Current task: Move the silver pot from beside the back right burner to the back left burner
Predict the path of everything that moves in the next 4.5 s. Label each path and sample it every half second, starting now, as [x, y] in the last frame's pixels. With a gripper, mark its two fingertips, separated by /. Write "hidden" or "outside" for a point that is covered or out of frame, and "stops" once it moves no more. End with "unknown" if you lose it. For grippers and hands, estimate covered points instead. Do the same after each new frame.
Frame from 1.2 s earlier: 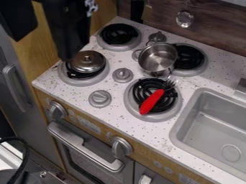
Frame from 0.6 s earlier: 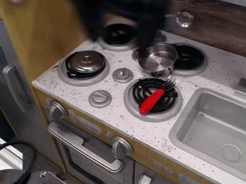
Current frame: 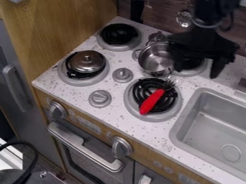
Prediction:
silver pot: [158, 60] [158, 60] [158, 60] [159, 60] [158, 60] [161, 45] [144, 29] [125, 27] [115, 32] [114, 37]
black robot gripper: [178, 71]/[213, 78] [175, 62]/[203, 67] [173, 63]/[197, 67] [171, 64]/[191, 68] [171, 65]/[182, 67] [174, 51]/[180, 52] [157, 36]/[162, 38] [138, 36]/[143, 37] [127, 41]/[132, 42] [123, 46]/[132, 49]

